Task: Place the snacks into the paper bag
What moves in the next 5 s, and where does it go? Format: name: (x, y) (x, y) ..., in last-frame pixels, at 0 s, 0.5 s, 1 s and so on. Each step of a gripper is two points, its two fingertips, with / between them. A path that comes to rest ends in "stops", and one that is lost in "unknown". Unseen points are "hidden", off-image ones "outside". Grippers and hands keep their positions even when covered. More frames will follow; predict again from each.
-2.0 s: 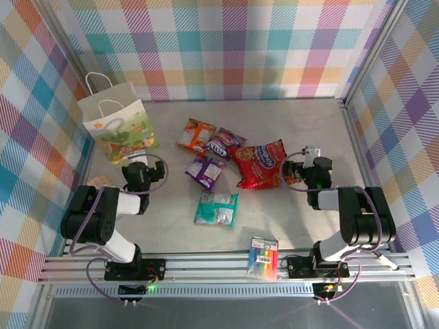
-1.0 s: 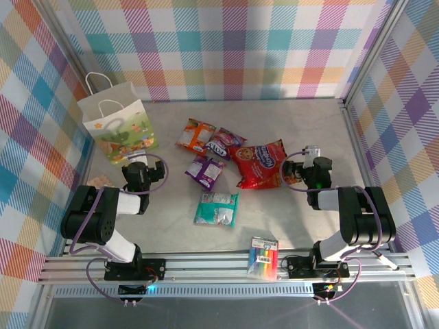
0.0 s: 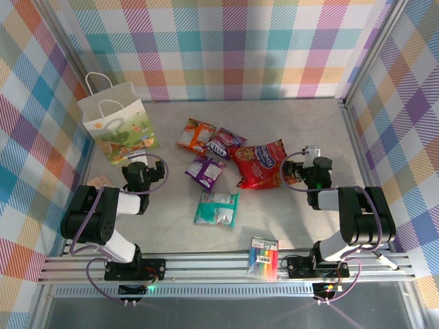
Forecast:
robot's left gripper: (134, 164)/(157, 161) (134, 164)/(157, 161) (135, 157)/(159, 154) (136, 147)/(161, 144) (132, 139)/(158, 137) (123, 133)/(152, 128) (122, 127)/(149, 123) (120, 110)/(142, 106) (112, 109)/(133, 103) (118, 105)/(128, 102) (127, 101)/(127, 101)
robot's right gripper: (288, 159)/(310, 159) (288, 159)/(310, 159) (287, 156)/(309, 154) (287, 150)/(310, 149) (279, 148)/(303, 146) (269, 144)/(294, 140) (262, 144)/(286, 138) (260, 143)/(283, 136) (260, 145)/(284, 138) stops

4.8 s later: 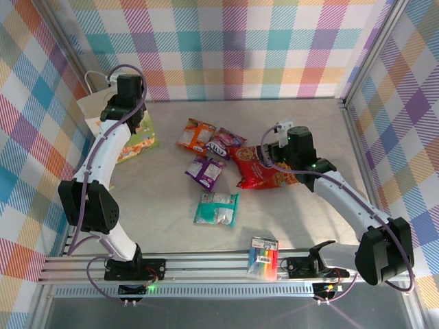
printed paper gift bag: (117, 123) (122, 131) (132, 138) (143, 145) (146, 153) (147, 156) stops
robot's left gripper: (122, 101)/(123, 101) (132, 103)/(132, 103) (136, 114)/(137, 113) (145, 125)/(146, 125) (152, 137)/(153, 137) (155, 140)/(160, 140) (146, 146)/(162, 145) (139, 160)/(157, 159) (115, 151)/(143, 151) (94, 139)/(121, 132) (105, 127)/(130, 122)
robot's right gripper: (261, 147)/(285, 140) (262, 145)/(287, 138) (264, 147)/(288, 140) (265, 150)/(290, 144) (265, 152)/(290, 147) (265, 152)/(290, 147) (264, 154)/(289, 149) (263, 155)/(287, 150) (262, 156)/(285, 151) (259, 156)/(283, 150) (259, 154)/(282, 148)

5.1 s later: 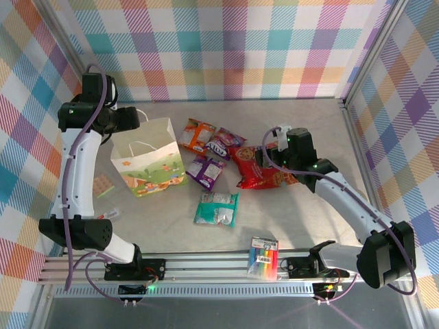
printed paper gift bag: (148, 156) (148, 156) (148, 156) (148, 156) (147, 156) (149, 149) (154, 143) (155, 147) (164, 153) (164, 157) (162, 158)
robot's left gripper: (105, 125)/(130, 120) (113, 123)/(138, 124) (119, 124)/(140, 128) (122, 124)/(139, 129) (128, 127)/(134, 129) (130, 129)/(131, 129) (127, 129)/(127, 129) (138, 138)/(138, 138) (145, 142)/(145, 142) (149, 145)/(149, 145) (143, 149)/(145, 149)

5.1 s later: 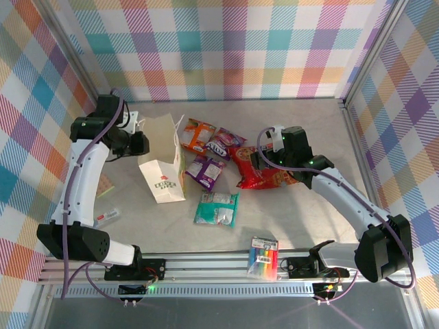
robot's left gripper: (140, 150)/(146, 149) (134, 150)/(148, 148) (128, 140)/(144, 138) (128, 136)/(138, 134) (125, 146)/(130, 144) (124, 146)/(127, 145) stops
robot's right gripper: (254, 156)/(276, 149) (254, 157)/(277, 149) (255, 159)/(278, 152) (257, 160)/(280, 153) (261, 162)/(284, 155) (263, 167)/(287, 162) (255, 180)/(278, 180) (249, 188)/(270, 190) (255, 185)/(277, 190) (270, 178)/(288, 191) (265, 175)/(280, 189)

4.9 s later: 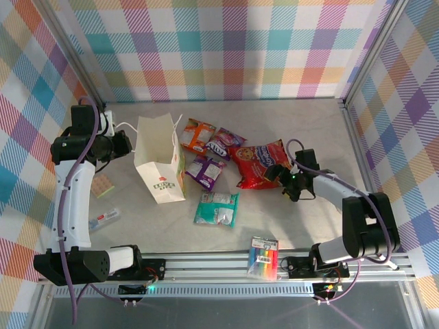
large red snack bag: (263, 165) (261, 163) (260, 162) (262, 166) (264, 171) (265, 175) (265, 175) (263, 174) (261, 173) (265, 173) (267, 170)
robot's right gripper: (266, 177)/(282, 192) (264, 170)/(277, 185) (265, 168)/(275, 182) (267, 170)/(273, 177) (278, 181)/(286, 186) (275, 179)/(289, 189) (270, 178)/(286, 189) (274, 179)/(284, 188) (274, 175)/(279, 179) (278, 171)/(281, 172) (280, 167)/(281, 168)

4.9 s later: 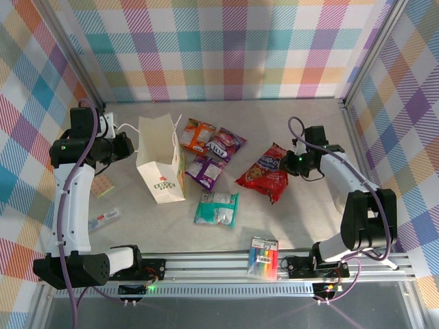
large red snack bag: (268, 172) (267, 163) (267, 154) (264, 136) (256, 114) (246, 113) (228, 111) (204, 116) (183, 115) (170, 113) (168, 113)
robot's left gripper: (128, 148)/(130, 148) (129, 147)/(132, 146) (127, 145)/(132, 144) (127, 144)/(131, 143) (126, 142)/(130, 140) (126, 141)/(130, 139) (127, 142)/(131, 140) (129, 141)/(132, 139) (133, 144)/(136, 142) stops
robot's right gripper: (280, 168)/(281, 169) (281, 160)/(281, 160) (275, 147)/(276, 147) (274, 130)/(275, 130) (267, 108)/(268, 108) (256, 107)/(256, 107) (241, 103)/(241, 103) (212, 107)/(212, 107) (186, 105)/(186, 104) (169, 98)/(169, 98) (168, 96)/(169, 96)

